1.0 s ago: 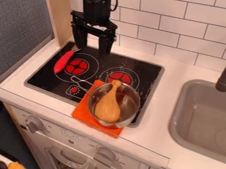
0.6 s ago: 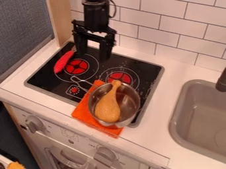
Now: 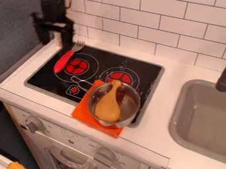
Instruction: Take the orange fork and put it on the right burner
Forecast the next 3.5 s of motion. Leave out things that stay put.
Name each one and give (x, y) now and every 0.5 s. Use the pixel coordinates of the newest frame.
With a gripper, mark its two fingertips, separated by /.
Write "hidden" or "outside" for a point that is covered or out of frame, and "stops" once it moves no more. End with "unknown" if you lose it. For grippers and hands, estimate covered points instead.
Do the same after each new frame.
fork with red-orange handle: (67, 59) (67, 59) (65, 58) (72, 54) (85, 49) (103, 57) (122, 65) (136, 71)
black robot gripper: (45, 44)/(67, 49) (44, 58)/(65, 60) (51, 63)/(67, 64) (62, 58)/(75, 59) (76, 51)/(90, 52) (92, 60)/(108, 64) (107, 70)/(127, 75) (120, 78)/(142, 84)

